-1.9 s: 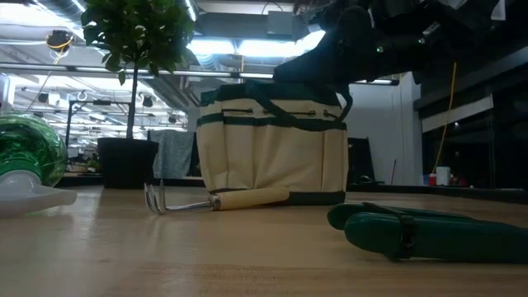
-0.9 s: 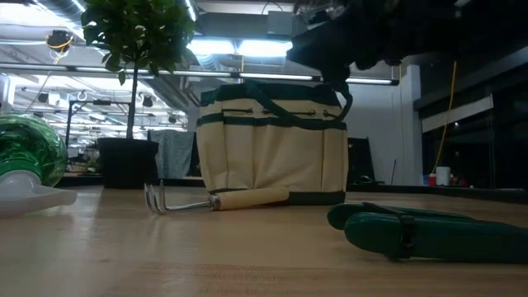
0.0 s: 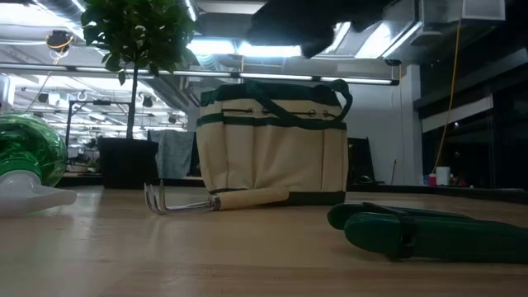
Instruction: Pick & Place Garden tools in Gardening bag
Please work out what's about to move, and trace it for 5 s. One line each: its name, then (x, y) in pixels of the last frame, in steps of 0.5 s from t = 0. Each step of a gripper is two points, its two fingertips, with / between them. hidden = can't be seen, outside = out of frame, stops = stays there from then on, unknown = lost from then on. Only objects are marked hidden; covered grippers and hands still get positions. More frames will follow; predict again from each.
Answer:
hand rake with wooden handle: (219, 199) (219, 199) (220, 199) (222, 199) (227, 200) (232, 201) stops
robot's right gripper: (257, 31)/(249, 44) (219, 131)/(218, 132) (232, 175)/(230, 171) (236, 202)/(232, 191) (250, 212)/(246, 204) (238, 172)/(236, 167) (302, 110)/(290, 112) (334, 186)/(329, 182) (292, 177)/(293, 173) (281, 158)/(283, 155) (268, 45)/(268, 58)

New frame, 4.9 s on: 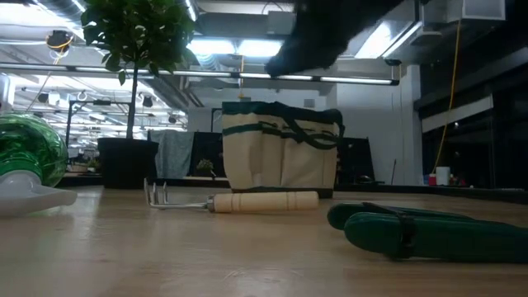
hand rake with wooden handle: (233, 200) (233, 200) (233, 200) (233, 200) (233, 200) (235, 194) (241, 163) (248, 131) (270, 85) (303, 29) (340, 27)
robot's right gripper: (268, 71)/(272, 77) (270, 5)/(258, 34) (263, 74)/(251, 94) (243, 169)/(244, 166) (236, 202)/(241, 195) (243, 210)/(247, 208) (246, 215)/(248, 215) (268, 170)/(268, 173) (275, 78)/(273, 83) (309, 34)/(306, 39) (345, 32)/(343, 36)

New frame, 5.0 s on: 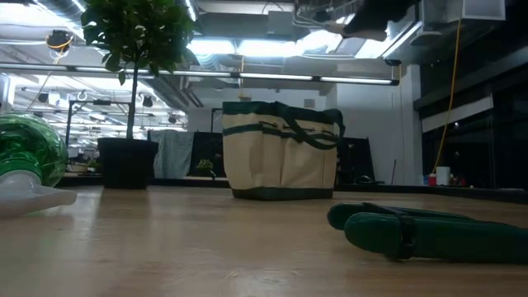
hand rake with wooden handle: (340, 27) (342, 56) (319, 83) hidden hidden hidden hidden hidden hidden hidden hidden
robot's right gripper: (345, 32)/(343, 36) (347, 61)/(346, 63) (327, 88)/(324, 86) (313, 106)/(309, 104) (302, 111)/(296, 106) (298, 107)/(292, 102) (311, 113)/(306, 109) (317, 119)/(311, 114) (313, 127)/(307, 122) (304, 135)/(301, 132) (300, 132)/(299, 132)

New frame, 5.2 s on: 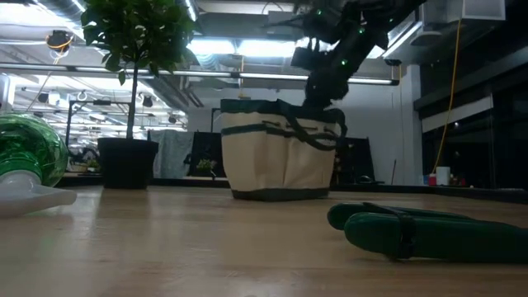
beige and green gardening bag: (280, 150) (286, 150) (277, 152) (278, 152) (279, 152) (279, 152) (280, 152) (284, 153) (288, 152) stops
robot's right gripper: (296, 124)/(296, 124) (297, 114)/(297, 114) (291, 109)/(293, 110) (285, 83)/(288, 90) (289, 66)/(286, 72) (278, 90)/(278, 89) (283, 126)/(280, 121) (295, 133)/(291, 127) (291, 120)/(289, 115) (308, 49)/(303, 58) (378, 21)/(360, 42)

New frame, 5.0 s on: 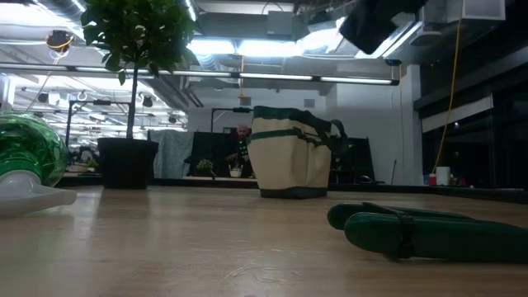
green pruning shears: (437, 234) (437, 234) (437, 234) (437, 234) (437, 234) (437, 234) (437, 233) (434, 226) (450, 218) (466, 208) (444, 174)
robot's right gripper: (378, 21)/(360, 42) outside outside outside/(512, 25) outside/(480, 70) (457, 160)/(414, 173) (426, 188)/(388, 193) (407, 241)/(379, 233) (418, 232)/(409, 228) (438, 202)/(433, 200) (402, 183)/(399, 182)

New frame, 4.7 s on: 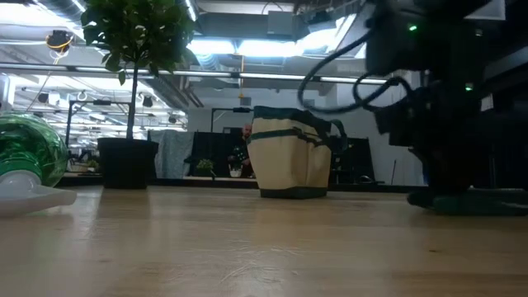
green pruning shears: (472, 203) (426, 155) (380, 107) (340, 58) (328, 56) (314, 64) (308, 69) (305, 73) (302, 77) (295, 81) (293, 93)
robot's right gripper: (444, 211)/(439, 209) (379, 172)/(376, 171) (350, 103)/(347, 103) (330, 42)/(330, 43) (326, 46)/(328, 48) (311, 56)/(313, 58) (305, 67)/(307, 70) (302, 73)/(304, 75) (297, 71)/(298, 73) (291, 76)/(292, 77) (284, 96)/(285, 96)

